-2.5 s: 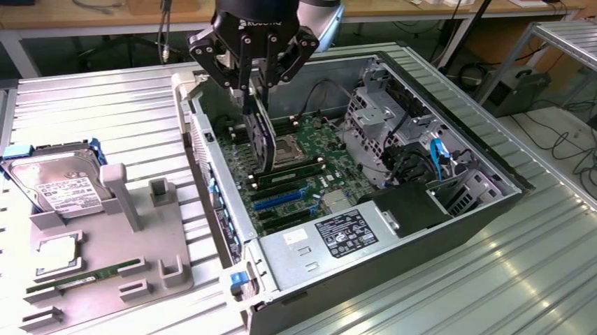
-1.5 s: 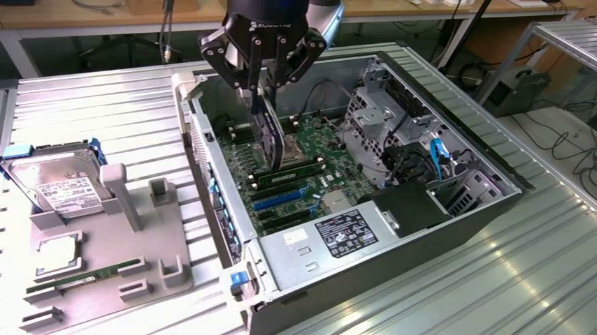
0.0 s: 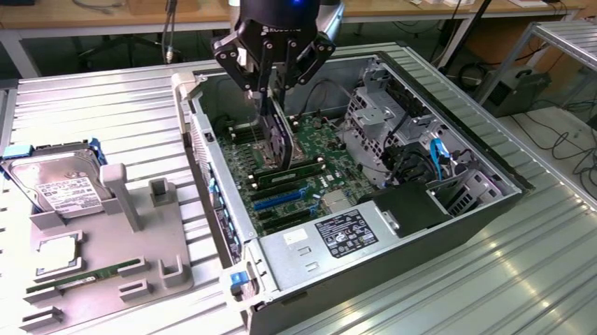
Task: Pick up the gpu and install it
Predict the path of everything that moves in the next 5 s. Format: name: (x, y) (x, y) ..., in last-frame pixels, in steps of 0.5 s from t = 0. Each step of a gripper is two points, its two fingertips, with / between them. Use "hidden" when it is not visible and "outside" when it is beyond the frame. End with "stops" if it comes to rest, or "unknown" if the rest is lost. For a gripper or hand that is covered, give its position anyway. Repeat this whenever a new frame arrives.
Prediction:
graphics card: (274, 123) (277, 123) (280, 123) (284, 122) (286, 122) (289, 122) (292, 122) (295, 121) (298, 121) stops
gripper: (277, 109)/(264, 110) (279, 109)/(267, 111) (282, 110)/(270, 111) (285, 110)/(273, 112) (288, 110)/(276, 111) (291, 109)/(280, 111) (295, 109)/(283, 111) (298, 109)/(287, 110) (301, 108)/(290, 110) stops

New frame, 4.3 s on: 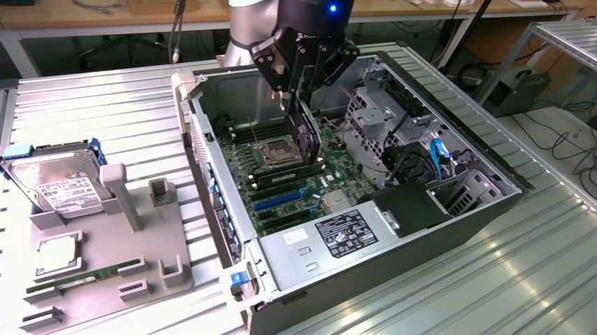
graphics card: (300, 120) (302, 119) (304, 119) (306, 119) (308, 119) (309, 119) (311, 118) (313, 118) stops
gripper: (302, 108)/(291, 109) (304, 108)/(293, 109) (307, 108)/(296, 109) (308, 107)/(297, 109) (309, 108)/(299, 109) (311, 109)/(301, 110) (313, 110)/(303, 111) (317, 111)/(307, 112) (320, 110)/(310, 112) stops

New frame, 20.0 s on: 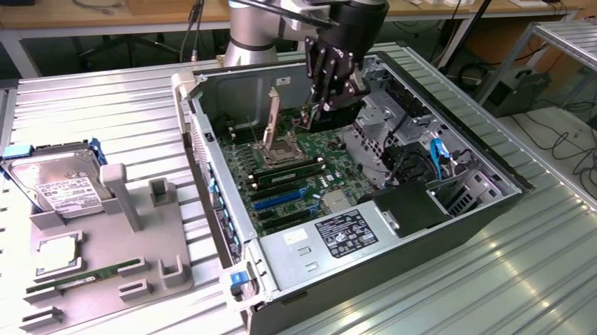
graphics card: (313, 120) (312, 122) (310, 124) (310, 126) (309, 127) (308, 128) (308, 130) (307, 132) (306, 134) stops
gripper: (316, 110)/(321, 118) (315, 112)/(320, 119) (315, 114)/(320, 121) (314, 115)/(319, 122) (314, 116)/(319, 123) (313, 117)/(318, 125) (313, 119)/(318, 126) (312, 120)/(317, 128) (311, 122)/(315, 129) stops

